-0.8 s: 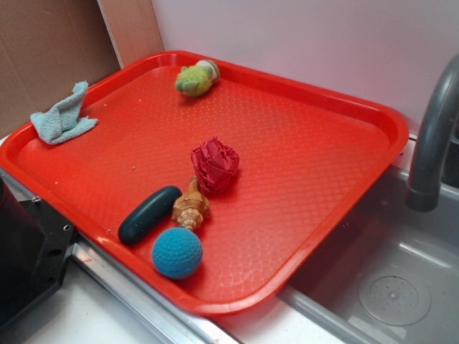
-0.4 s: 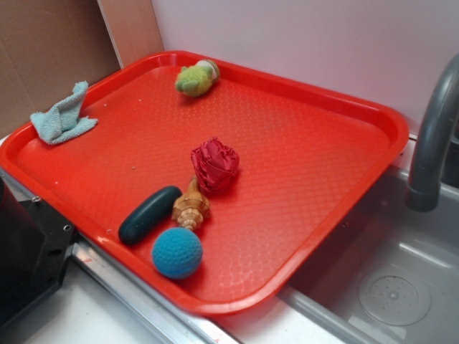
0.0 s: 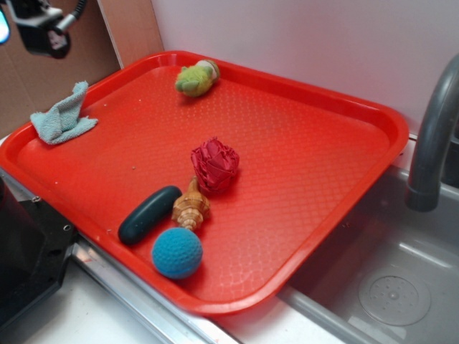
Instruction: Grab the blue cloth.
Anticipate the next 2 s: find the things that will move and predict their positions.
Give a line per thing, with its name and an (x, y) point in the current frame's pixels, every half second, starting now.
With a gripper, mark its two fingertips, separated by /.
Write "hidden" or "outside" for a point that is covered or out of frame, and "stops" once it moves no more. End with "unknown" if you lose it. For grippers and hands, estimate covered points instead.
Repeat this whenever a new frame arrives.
robot's right gripper: (0, 48)/(52, 57) (2, 87)/(58, 80) (5, 103)/(57, 91) (29, 112)/(78, 97) (54, 131)/(96, 122)

